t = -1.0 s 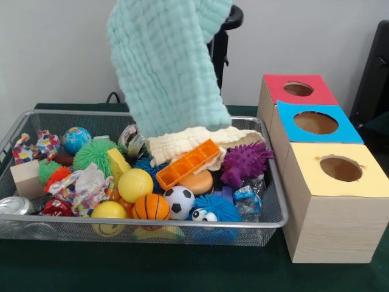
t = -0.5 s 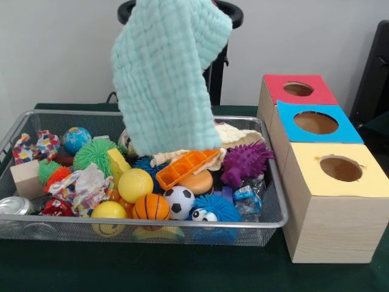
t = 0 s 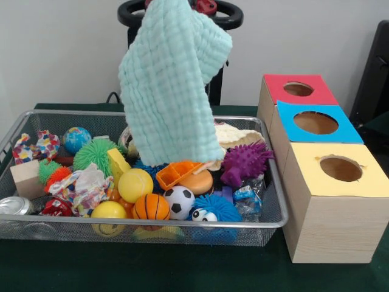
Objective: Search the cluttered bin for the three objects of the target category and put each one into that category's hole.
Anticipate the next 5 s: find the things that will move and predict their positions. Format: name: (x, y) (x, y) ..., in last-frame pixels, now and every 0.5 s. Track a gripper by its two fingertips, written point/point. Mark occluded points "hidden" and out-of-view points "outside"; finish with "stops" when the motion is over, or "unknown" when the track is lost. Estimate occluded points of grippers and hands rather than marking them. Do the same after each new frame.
mint green cloth: (172, 84) (174, 88) (175, 90) (176, 92) (176, 91) (170, 88) (161, 88) (141, 99) (159, 104) (178, 113) (185, 117)
gripper: (177, 3)/(177, 3) (178, 12)/(178, 12) (179, 14)/(179, 14) (181, 17)/(181, 17) (181, 18)/(181, 18) (172, 12)/(172, 12) (163, 19)/(163, 19) (144, 45)/(144, 45) (169, 52)/(169, 52) (192, 59)/(192, 59) (205, 64)/(205, 64)

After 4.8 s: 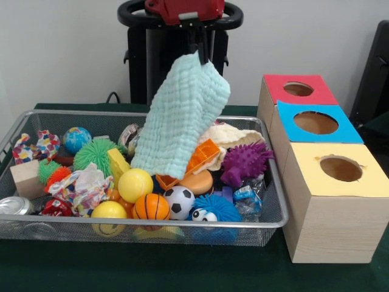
mint green cloth: (181, 117) (188, 116) (201, 100) (181, 75) (124, 64) (98, 66) (85, 83) (74, 103) (73, 139) stops
pink spiky toy: hidden (224, 109) (224, 109) hidden (152, 73) (126, 72) hidden (97, 92) hidden hidden hidden
gripper: (198, 62)/(198, 62) (209, 65)/(209, 65) (226, 45)/(226, 45) (175, 10)/(175, 10) outside (98, 5)/(98, 5) (78, 30)/(78, 30) (71, 39)/(66, 38) (62, 24)/(40, 18) outside (87, 17)/(60, 14)

